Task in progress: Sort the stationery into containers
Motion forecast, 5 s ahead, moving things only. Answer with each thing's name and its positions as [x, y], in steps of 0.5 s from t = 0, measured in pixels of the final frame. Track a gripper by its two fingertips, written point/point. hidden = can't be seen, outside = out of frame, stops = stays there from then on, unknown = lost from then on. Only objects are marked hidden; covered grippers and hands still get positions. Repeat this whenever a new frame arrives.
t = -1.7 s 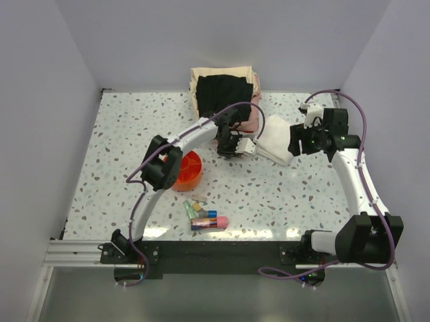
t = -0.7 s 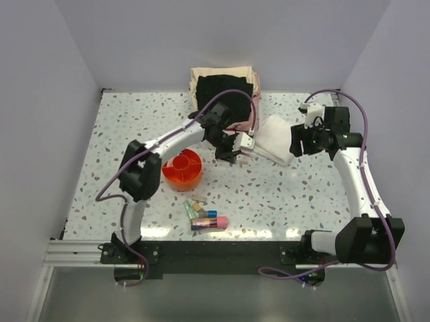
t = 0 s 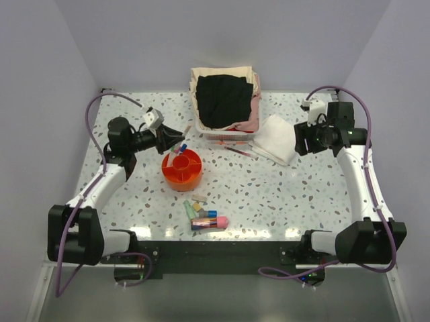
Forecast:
white marker with peach cap: [181, 138] [177, 147] [174, 153] [173, 156] [173, 156] [173, 156] [173, 156] hidden hidden hidden hidden
robot's left gripper: [183, 134]/[184, 136] [176, 145]/[177, 147] [173, 151]/[174, 153] [172, 155]/[173, 157] [167, 142]/[172, 148] [204, 113]/[206, 125] [233, 143]/[231, 153] [245, 148]/[243, 156] [249, 151]/[247, 157] [248, 156]/[247, 161] [249, 158]/[248, 161]
robot's right gripper: [296, 149]/[311, 144] [297, 151]/[311, 146] [297, 152]/[311, 148] [296, 154]/[310, 150] [296, 157]/[310, 153] [290, 158]/[303, 152] [284, 157]/[296, 149] [283, 161]/[294, 152] [283, 167]/[294, 158] stops

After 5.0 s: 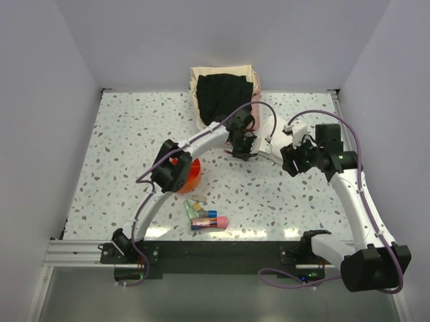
dark red pen: [240, 155] [240, 156] [240, 157] [239, 161] [233, 160] [222, 156] [202, 145] [200, 150] [196, 160] [194, 164] [194, 164]
robot's left gripper: [249, 158]/[248, 161] [249, 158]/[248, 163] [248, 160]/[247, 167] [248, 166]/[247, 171] [246, 169]/[245, 171] [236, 142]/[235, 144] [209, 138]/[209, 140] [204, 141]/[204, 143] [203, 121]/[204, 132] [232, 143]/[232, 154] [232, 145]/[232, 155]
robot's right gripper: [283, 167]/[294, 158] [284, 168]/[295, 159] [284, 168]/[296, 159] [284, 168]/[296, 160] [284, 169]/[296, 160] [287, 161]/[299, 153] [289, 157]/[302, 149] stops

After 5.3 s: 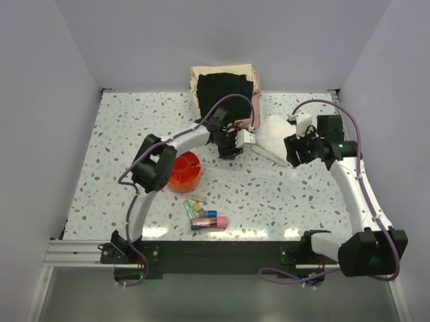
robot's left gripper: [234, 147]/[234, 158] [237, 146]/[237, 157] [233, 140]/[234, 153] [178, 95]/[189, 108] [152, 113]/[165, 123] [150, 125]/[164, 137] [151, 126]/[165, 138] [153, 130]/[166, 142] [154, 132]/[167, 144] [155, 132]/[168, 143] [156, 113]/[169, 121]
robot's right gripper: [288, 158]/[300, 151] [286, 162]/[299, 154] [271, 163]/[277, 156] [239, 157]/[242, 144] [235, 155]/[237, 142] [231, 160]/[232, 147] [230, 160]/[231, 152] [241, 159]/[244, 146] [242, 153]/[244, 142] [236, 159]/[239, 148] [242, 160]/[250, 154]

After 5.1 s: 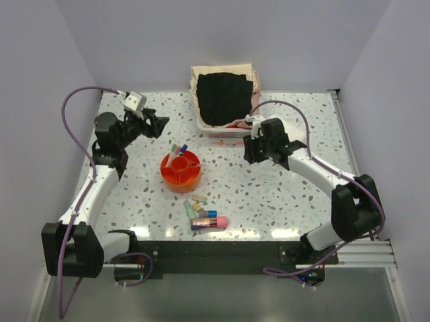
orange-pink pen: [231, 142] [231, 142] [231, 142] [231, 142] [231, 142] [230, 143] [230, 144] [229, 148] [228, 153] [229, 159] [229, 162]
robot's left gripper: [155, 110]/[168, 118] [153, 100]/[166, 107] [154, 103]/[167, 109] [156, 104]/[169, 110] [158, 104]/[170, 111] [160, 104]/[172, 110] [162, 107]/[174, 114] [163, 112]/[174, 119] [166, 113]/[178, 122] [207, 121]/[210, 134] [237, 155]/[237, 173]
robot's right gripper: [244, 158]/[250, 155] [250, 144]/[250, 144] [248, 139]/[248, 139] [240, 137]/[240, 137] [238, 139]/[238, 139] [238, 140]/[238, 140] [235, 149]/[235, 149] [232, 141]/[232, 141] [229, 141]/[229, 141] [241, 133]/[254, 126] [277, 137]/[297, 132]

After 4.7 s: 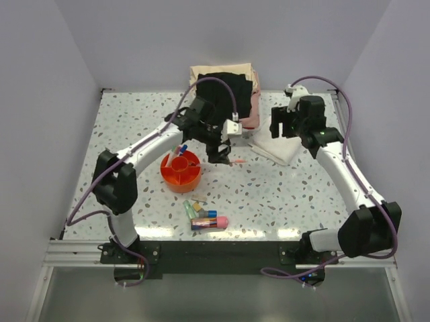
orange-pink pen: [230, 162] [228, 162] [228, 161] [229, 159] [234, 152] [216, 135] [197, 140] [198, 148] [197, 158] [196, 164] [196, 164]
robot's left gripper: [230, 144]/[230, 162] [238, 152]/[238, 167] [237, 157]/[237, 166] [238, 159]/[238, 161] [244, 149]/[244, 150] [220, 122]/[220, 124] [202, 134]/[203, 136] [203, 143]/[203, 144] [202, 142]/[203, 149] [177, 117]/[183, 129] [140, 149]/[157, 153]
robot's right gripper: [270, 128]/[289, 124] [281, 142]/[301, 137] [281, 147]/[301, 143] [284, 148]/[304, 143] [285, 149]/[304, 144] [290, 149]/[309, 144] [293, 147]/[312, 142] [294, 148]/[313, 143] [290, 150]/[308, 144] [268, 152]/[281, 144] [222, 183]/[227, 170]

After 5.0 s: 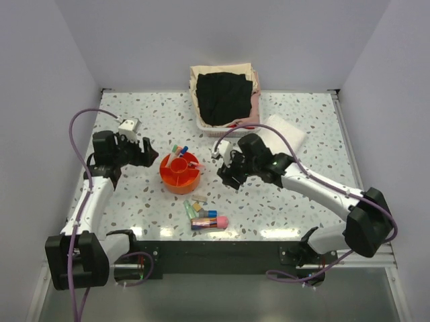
beige eraser: [200, 198] [200, 198] hidden hidden hidden [210, 194] hidden hidden hidden hidden hidden
robot's left gripper: [141, 149]/[157, 153] [119, 156]/[138, 152] [120, 155]/[138, 152] [121, 155]/[139, 152] [121, 155]/[139, 151] [123, 153]/[141, 149] [123, 150]/[141, 147] [125, 152]/[142, 148] [125, 151]/[142, 148] [125, 152]/[142, 149] [119, 151]/[138, 147]
robot's right gripper: [222, 183]/[227, 170] [203, 194]/[207, 183] [197, 200]/[201, 189] [201, 200]/[203, 191] [202, 200]/[203, 197] [215, 195]/[215, 194] [198, 179]/[198, 177] [196, 177]/[196, 175] [194, 176]/[196, 167] [194, 188]/[196, 181] [195, 204]/[199, 197]

